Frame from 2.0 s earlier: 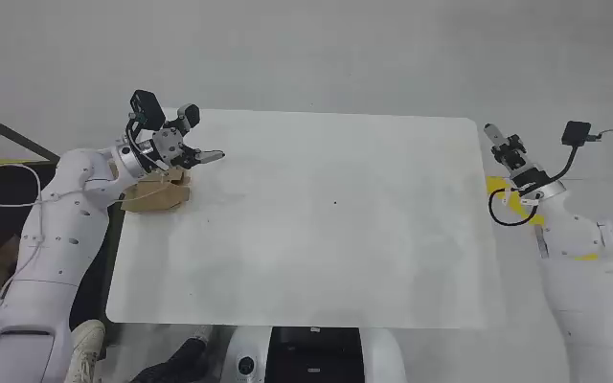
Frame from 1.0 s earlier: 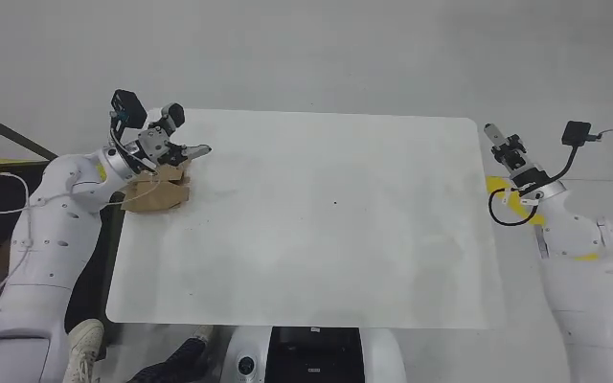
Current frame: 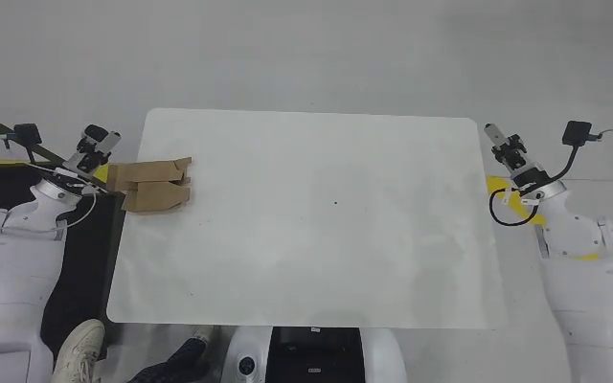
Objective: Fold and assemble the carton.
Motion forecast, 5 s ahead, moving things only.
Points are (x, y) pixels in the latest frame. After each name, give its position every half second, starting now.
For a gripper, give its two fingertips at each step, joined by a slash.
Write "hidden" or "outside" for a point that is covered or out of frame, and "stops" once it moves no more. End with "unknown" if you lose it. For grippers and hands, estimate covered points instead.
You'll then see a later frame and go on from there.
brown cardboard carton: (152, 184) (152, 184) (152, 184) (152, 184) (152, 184) (152, 184) (152, 184) (152, 184) (143, 169) (133, 153) (186, 151)
robot's left gripper: (103, 129)/(117, 135) (99, 137)/(100, 128) (67, 164)/(41, 141) (70, 185)/(41, 163) (72, 187)/(44, 163) (104, 210)/(84, 183) (122, 204)/(101, 176) (124, 193)/(109, 170) (119, 174)/(118, 173) (102, 144)/(102, 143) (149, 122)/(149, 122)

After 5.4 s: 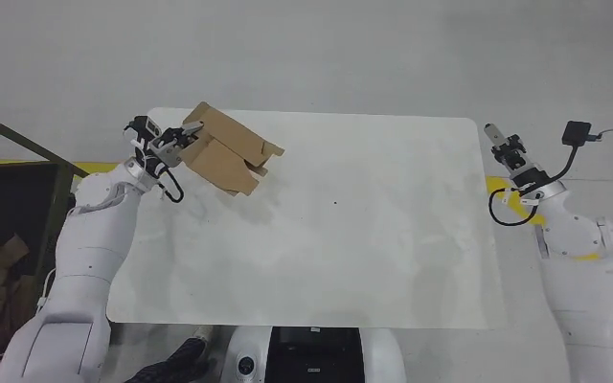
brown cardboard carton: (228, 149) (275, 177) (275, 177) (275, 177) (277, 178) (285, 181) (293, 184) (304, 188) stops
robot's left gripper: (204, 123)/(204, 123) (256, 143)/(256, 143) (256, 144)/(256, 144) (256, 144)/(256, 144) (256, 144)/(256, 144) (259, 145)/(259, 145) (284, 144)/(284, 144) (308, 145)/(308, 145) stops
robot's right gripper: (488, 126)/(500, 136) (488, 126)/(500, 136) (488, 126)/(500, 136) (488, 126)/(500, 136) (488, 126)/(500, 136) (488, 126)/(500, 136) (488, 126)/(500, 136) (488, 126)/(500, 136) (488, 126)/(500, 136) (471, 133)/(479, 141) (396, 188)/(398, 177)

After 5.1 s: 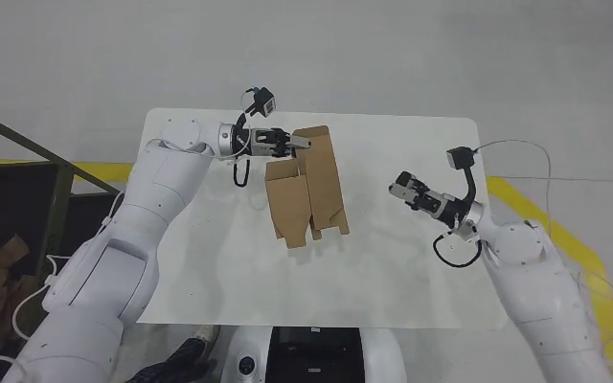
brown cardboard carton: (306, 187) (306, 187) (306, 187) (306, 187) (306, 187) (306, 187) (309, 185) (326, 169) (344, 153) (358, 141) (369, 136)
robot's left gripper: (311, 144)/(311, 144) (311, 144)/(311, 144) (311, 144)/(311, 144) (311, 144)/(311, 144) (311, 144)/(311, 144) (311, 144)/(311, 144) (311, 145)/(311, 144) (303, 153)/(305, 133) stops
robot's right gripper: (391, 190)/(392, 179) (373, 178)/(366, 177) (359, 156)/(356, 161) (340, 148)/(338, 155) (328, 149)/(327, 154) (323, 147)/(323, 152) (323, 147)/(323, 147) (335, 140)/(335, 140) (372, 123)/(371, 123) (402, 125)/(402, 126) (412, 126)/(412, 127)

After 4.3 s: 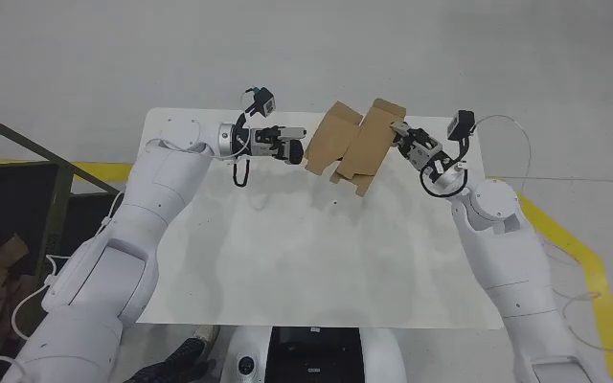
brown cardboard carton: (354, 144) (365, 138) (370, 136) (370, 136) (367, 139) (363, 142) (354, 146) (352, 147) (351, 147) (349, 157) (347, 169)
robot's left gripper: (302, 154)/(304, 132) (302, 154)/(304, 132) (302, 154)/(304, 132) (302, 154)/(304, 132) (302, 154)/(304, 132) (302, 154)/(304, 132) (303, 153)/(305, 133) (308, 151)/(310, 137) (311, 144)/(311, 144) (311, 144)/(311, 144) (312, 159)/(312, 159)
robot's right gripper: (392, 122)/(392, 123) (410, 126)/(410, 127) (413, 127)/(413, 127) (413, 135)/(412, 136) (404, 140)/(404, 140) (405, 142)/(405, 142) (396, 145)/(396, 145) (392, 146)/(392, 147) (391, 145)/(391, 147) (426, 122)/(411, 156) (434, 111)/(419, 139)

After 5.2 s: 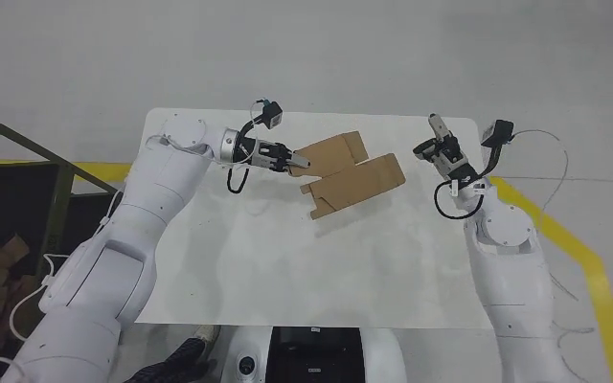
brown cardboard carton: (347, 174) (348, 179) (349, 183) (351, 187) (356, 176) (355, 173) (352, 173) (350, 172) (349, 171) (348, 169) (349, 166)
robot's left gripper: (309, 165)/(309, 165) (310, 170)/(311, 170) (315, 174)/(315, 174) (316, 174)/(316, 174) (303, 162)/(310, 147) (300, 163)/(306, 144) (304, 160)/(305, 140) (306, 154)/(305, 133) (311, 152)/(311, 131) (316, 151)/(318, 131) (318, 149)/(321, 134)
robot's right gripper: (433, 116)/(419, 139) (412, 158)/(403, 165) (395, 181)/(390, 182) (388, 181)/(388, 181) (395, 172)/(395, 172) (394, 172)/(394, 172) (393, 174)/(393, 174) (391, 174)/(391, 174) stops

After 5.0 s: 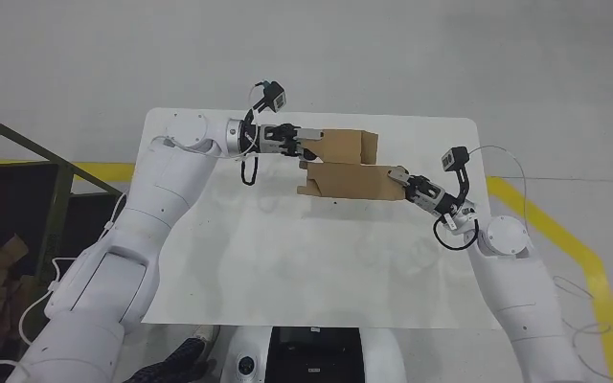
brown cardboard carton: (349, 166) (351, 164) (352, 163) (340, 170) (345, 178) (351, 186) (353, 190) (358, 190) (363, 191) stops
robot's left gripper: (318, 149)/(321, 134) (321, 145)/(322, 141) (321, 145)/(321, 144) (322, 153)/(322, 153) (327, 164)/(327, 163) (335, 169)/(335, 169) (337, 169)/(337, 169) (339, 169)/(339, 169) stops
robot's right gripper: (388, 171)/(388, 172) (390, 170)/(390, 171) (394, 169)/(394, 170) (437, 145)/(418, 165) (424, 161)/(399, 174) (416, 173)/(386, 186) (417, 171)/(382, 183) (407, 167)/(373, 182) (393, 165)/(367, 178) (377, 168)/(366, 177) (370, 170)/(364, 176)

